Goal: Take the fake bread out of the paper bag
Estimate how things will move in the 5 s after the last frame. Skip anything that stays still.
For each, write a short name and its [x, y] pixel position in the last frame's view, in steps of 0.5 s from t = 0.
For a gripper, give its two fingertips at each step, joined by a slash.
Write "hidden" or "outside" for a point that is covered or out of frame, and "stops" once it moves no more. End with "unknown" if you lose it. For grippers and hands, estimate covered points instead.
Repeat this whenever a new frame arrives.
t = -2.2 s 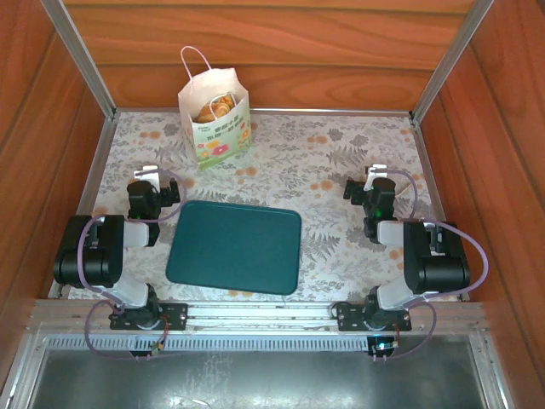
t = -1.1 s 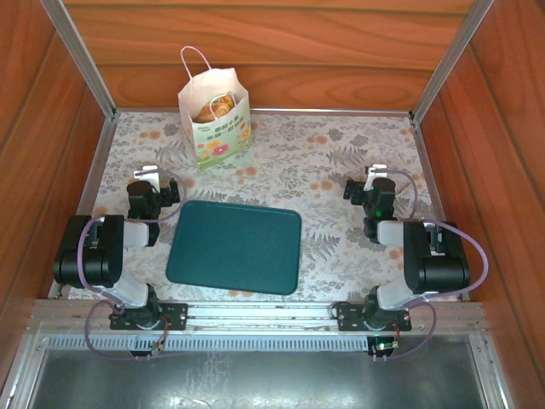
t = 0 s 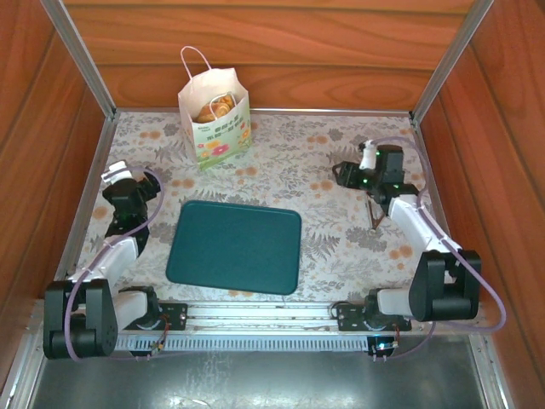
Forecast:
dark teal tray: [235, 247] [235, 247] [235, 247] [247, 237] [264, 222] [278, 208] [289, 198] stops
robot's left gripper: [117, 181]/[147, 168] [121, 199]/[143, 179] [139, 205]/[157, 186] [140, 208]/[159, 189] [140, 202]/[160, 184] [136, 195]/[157, 178] [136, 192]/[157, 175] [140, 150]/[157, 139] [151, 112]/[167, 102] [152, 116]/[168, 106] [150, 116]/[166, 106]
robot's right gripper: [332, 168]/[349, 172] [298, 223]/[309, 226] [299, 238]/[306, 241] [304, 232]/[304, 232] [334, 199]/[335, 199] [345, 190]/[346, 190] [344, 184]/[346, 184] [336, 156]/[347, 160] [257, 126]/[267, 132] [209, 98]/[220, 104] [208, 91]/[211, 93]

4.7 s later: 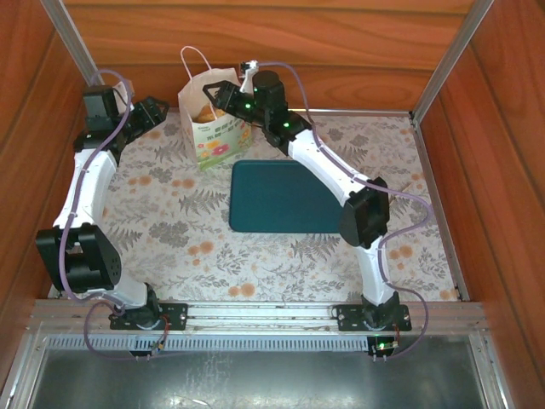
printed paper bag: [215, 118] [215, 118] [215, 120] [215, 121] [216, 122] [212, 130] [201, 149] [190, 167] [183, 178] stops
fake croissant: hidden hidden [229, 107] [231, 110] [231, 112] [223, 119] [205, 134] [186, 149] [175, 158] stops
golden fake bread roll: [211, 113] [211, 113] [214, 115] [217, 117] [218, 120] [213, 128] [202, 145] [190, 163] [183, 173] stops
robot's left gripper: [151, 115]/[167, 105] [148, 116]/[165, 106] [150, 95]/[167, 86] [177, 72]/[192, 65] [192, 71]/[203, 66] [194, 64]/[194, 64] [153, 75]/[153, 75] [136, 128]/[136, 128] [124, 156]/[133, 150] [116, 151]/[121, 142] [117, 150]/[122, 142]
robot's right gripper: [206, 88]/[217, 94] [207, 100]/[208, 100] [213, 119]/[213, 119] [223, 131]/[223, 131] [233, 136]/[233, 136] [236, 135]/[236, 135] [221, 121]/[221, 122] [213, 125]/[213, 125] [212, 132]/[212, 132] stops

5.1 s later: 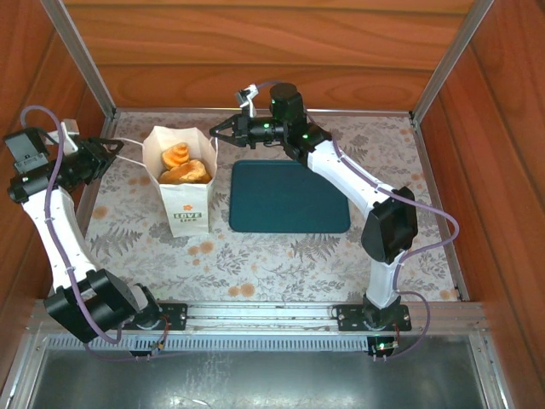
printed paper bag: [182, 178] [181, 178] [176, 178] [158, 176] [155, 178] [170, 183] [164, 185] [164, 187] [167, 188] [170, 189] [175, 190]
fake croissant: [175, 157] [175, 157] [171, 156] [153, 154] [155, 154] [181, 159] [179, 164] [180, 166] [183, 171] hidden hidden
golden fake bread roll: [183, 173] [183, 173] [179, 173] [160, 172] [150, 171] hidden hidden hidden hidden hidden hidden
robot's left gripper: [117, 150]/[121, 142] [114, 145]/[117, 142] [103, 135]/[103, 135] [85, 116]/[85, 116] [136, 120]/[136, 120] [159, 134]/[159, 134] [154, 147]/[154, 147] [158, 149]/[158, 149] [175, 153]/[175, 153] [193, 154]/[193, 154] [196, 153]/[196, 153]
robot's right gripper: [212, 132]/[212, 132] [212, 131]/[212, 131] [211, 130]/[211, 130] [200, 144]/[200, 144] [217, 172]/[218, 172] [229, 179]/[229, 179] [227, 182]/[227, 182] [228, 186]/[228, 187] [233, 196]/[234, 197] [239, 197]/[240, 198] [243, 199]/[249, 203]

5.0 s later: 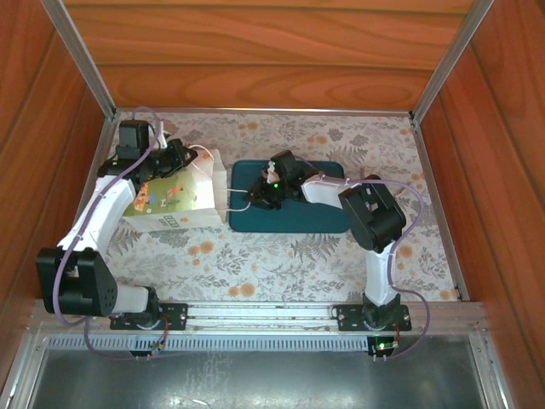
beige-tipped kitchen tongs: [380, 198] [380, 198] [380, 198] [380, 198] [380, 198] [380, 198] [380, 198] [380, 198] [379, 198] [371, 188] [360, 176]
robot's left gripper: [196, 153]/[196, 153] [181, 152]/[182, 152] [184, 155]/[184, 155] [186, 153]/[186, 153] [186, 152]/[186, 152] [186, 151]/[186, 151] [186, 151]/[186, 151] [186, 151]/[186, 151] [186, 151]/[186, 151] [184, 150]/[184, 150] [181, 149]/[181, 149]
robot's right gripper: [243, 199]/[249, 203] [277, 186]/[290, 191] [350, 192]/[365, 203] [375, 209]/[396, 224] [365, 210]/[389, 221] [364, 211]/[388, 220] [366, 208]/[388, 215] [367, 209]/[388, 215] [370, 208]/[384, 212] [371, 191]/[382, 195] [357, 183]/[367, 186]

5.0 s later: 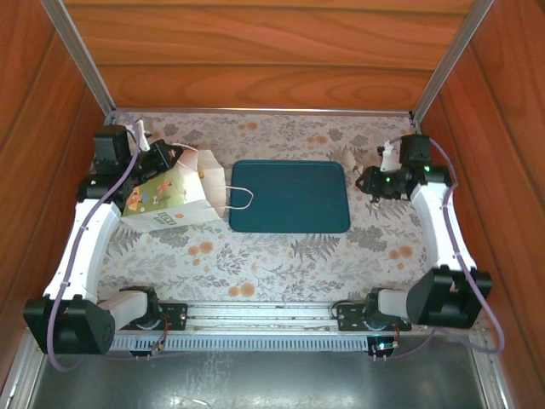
fake croissant: [188, 173] [189, 178] [188, 178] [188, 180] [188, 181] [189, 180] [190, 180] [216, 179] [248, 179] [278, 185] [295, 192]
beige-tipped kitchen tongs: [360, 176] [319, 192] [260, 217] [230, 209] [213, 203] [213, 200] [214, 197] [241, 202] [274, 210] [298, 215] [309, 216]
robot's left gripper: [181, 149]/[181, 149] [173, 156]/[173, 156] [168, 156]/[168, 156] [167, 159]/[167, 159] [167, 157]/[167, 156] [169, 157]/[169, 157] [168, 157]/[168, 157] [168, 156]/[168, 156] [166, 151]/[166, 151] stops
robot's right gripper: [356, 183]/[367, 186] [320, 199]/[328, 198] [263, 231]/[269, 225] [235, 216]/[241, 206] [230, 211]/[235, 199] [224, 206]/[228, 197] [228, 207]/[232, 200] [242, 216]/[247, 210] [273, 222]/[279, 218] [307, 227]/[314, 226] [309, 224]/[322, 225]

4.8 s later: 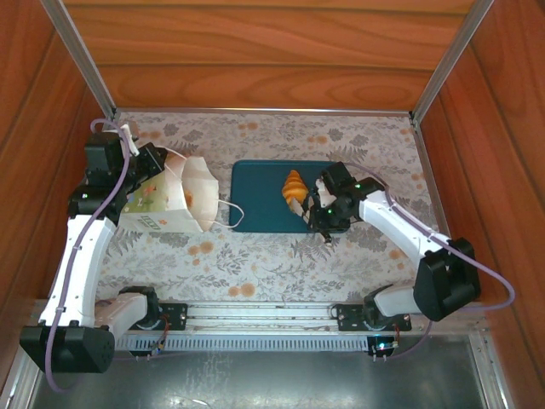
fake croissant: [295, 192] [295, 192] [296, 192] [296, 193] [295, 193] [296, 192] [312, 186] [326, 183] stops
beige-tipped kitchen tongs: [307, 216] [311, 216] [314, 216] [316, 216] [308, 198] [306, 198] [317, 193] [331, 189] [335, 189] stops
robot's right gripper: [309, 228]/[319, 228] [312, 225]/[326, 225] [316, 223]/[329, 224] [317, 224]/[335, 224] [307, 204]/[325, 202] [302, 206]/[315, 203] [314, 199]/[325, 197] [331, 193]/[344, 193] stops

